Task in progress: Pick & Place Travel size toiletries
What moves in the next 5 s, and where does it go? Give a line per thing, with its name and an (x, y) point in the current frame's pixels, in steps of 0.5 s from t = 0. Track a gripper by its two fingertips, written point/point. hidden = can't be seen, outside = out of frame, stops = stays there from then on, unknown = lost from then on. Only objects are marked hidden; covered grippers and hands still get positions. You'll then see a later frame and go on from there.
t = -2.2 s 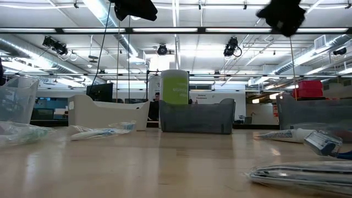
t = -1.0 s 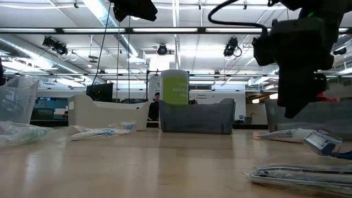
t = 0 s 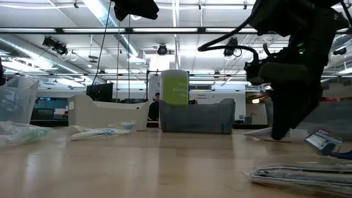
white toothpaste tube: (278, 135) (196, 51) (192, 49) (188, 51) (165, 57) (130, 70) (117, 94) hidden hidden hidden hidden
robot's left gripper: (157, 18)/(158, 12) (158, 16)/(160, 9) (177, 36)/(181, 30) (182, 41)/(183, 39) (167, 54)/(167, 54) (116, 66)/(117, 66) (116, 95)/(117, 95) (115, 98)/(118, 99) (155, 78)/(157, 75) (168, 56)/(169, 52) (166, 73)/(168, 69)
robot's right gripper: (278, 140)/(280, 140) (199, 58)/(201, 58) (190, 49)/(192, 48) (189, 52)/(191, 52) (188, 66)/(193, 65) (191, 71)/(197, 70) (191, 72)/(195, 72) (191, 72)/(195, 72) (191, 73)/(194, 73) (191, 73)/(194, 73) (188, 70)/(191, 71)

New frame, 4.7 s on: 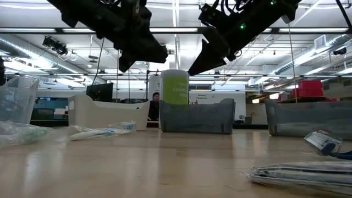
blue razor with clear cap: (333, 147) (333, 147) (333, 147) (333, 147) (335, 147) (323, 128) (282, 90) (246, 100) (211, 110) hidden hidden
robot's left gripper: (166, 60)/(168, 56) (167, 83)/(169, 79) (166, 101)/(168, 98) (170, 97)/(171, 95) stops
robot's right gripper: (191, 73)/(194, 73) (187, 69)/(190, 70) (188, 67)/(188, 71) (329, 78)/(304, 91) outside outside/(339, 160) (247, 70)/(245, 71) (197, 79)/(198, 78) (196, 112)/(197, 111) (183, 100)/(188, 99) (179, 78)/(183, 78)

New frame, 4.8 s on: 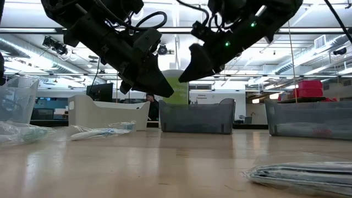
wrapped white and blue toothbrush: (102, 131) (100, 132) (92, 132) (91, 131) (91, 131) (91, 131) (91, 131) (81, 131) (83, 130) (117, 114) (168, 64)
white plastic bin: (109, 114) (109, 114) (107, 114) (107, 114) (107, 114) (107, 114) (100, 115) stops
robot's left gripper: (170, 95)/(172, 93) (147, 117)/(151, 115) (139, 119)/(145, 117) (102, 116)/(113, 115) (105, 118)/(117, 118) (92, 118)/(107, 119) (98, 119)/(113, 119) (92, 138)/(108, 139) (117, 130)/(122, 130) (149, 107)/(153, 106) (190, 53)/(194, 51)
robot's right gripper: (180, 81)/(185, 81) (179, 76)/(182, 75) (179, 75)/(181, 75) (179, 75)/(181, 75) (179, 75)/(181, 75) (179, 75)/(181, 75) (179, 75)/(181, 75) (179, 76)/(181, 75) (179, 75)/(181, 75) (196, 66)/(198, 66) (223, 49)/(224, 51)

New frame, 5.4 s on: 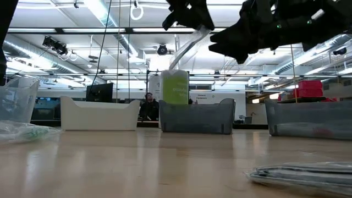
wrapped white and blue toothbrush: (189, 47) (203, 35) (203, 35) (204, 37) (210, 40) (241, 44) (285, 62) (307, 88) (317, 105) (317, 113) (314, 120)
robot's left gripper: (208, 33)/(212, 30) (221, 16)/(225, 13) (223, 13)/(227, 9) (223, 14)/(227, 9) (214, 23)/(221, 18) (202, 36)/(208, 32) (170, 54)/(175, 53) (143, 58)/(147, 60) (121, 61)/(124, 64) (127, 73)/(130, 75) (157, 70)/(158, 67)
robot's right gripper: (210, 40)/(209, 48) (202, 32)/(200, 49) (200, 31)/(199, 36) (201, 27)/(200, 29) (201, 39)/(200, 41) (231, 45)/(231, 46) (280, 68)/(280, 69) (304, 93)/(304, 94) (322, 111)/(322, 112) (310, 107)/(309, 110) (254, 41)/(252, 44)

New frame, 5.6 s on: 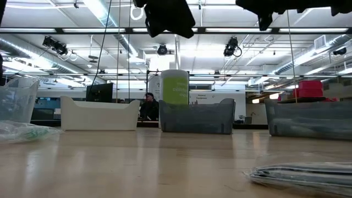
dark toiletry in clear wrapper: (305, 177) (305, 177) (305, 177) (305, 177) (259, 158) (191, 129) hidden hidden hidden hidden hidden
robot's left gripper: (191, 35)/(192, 26) (215, 4)/outside (276, 25)/outside (302, 180)/outside (272, 182)/(274, 186) (101, 58)/(98, 58) outside outside outside (92, 1)/outside (136, 1)/outside
robot's right gripper: outside/(236, 2) (232, 9)/(232, 15) (231, 5)/(230, 13) outside/(232, 5) outside/(231, 1) outside/(231, 1) outside/(232, 4) outside/(232, 3) outside/(232, 6) (223, 20)/(223, 25) (219, 37)/(220, 41)

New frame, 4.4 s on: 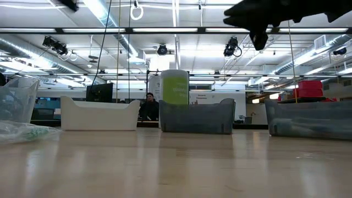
wrapped pale toothbrush: hidden hidden hidden hidden hidden hidden hidden hidden (255, 66) (233, 45) (218, 35)
robot's left gripper: (70, 16)/(68, 12) outside (147, 61)/(145, 59) (174, 83)/(174, 81) (176, 82)/(176, 81) (178, 83)/(178, 82) (178, 82)/(178, 81) (179, 82)/(179, 80) (179, 81)/(179, 80) (183, 76)/(183, 74) (188, 73)/(189, 71)
robot's right gripper: (226, 12)/(225, 19) (219, 35)/(221, 39) (219, 42)/(219, 46) (215, 61)/(216, 68) (196, 6)/(194, 23) (287, 42)/(277, 65) outside outside (331, 113)/(324, 115) (206, 37)/(208, 37) (215, 17)/(217, 19)

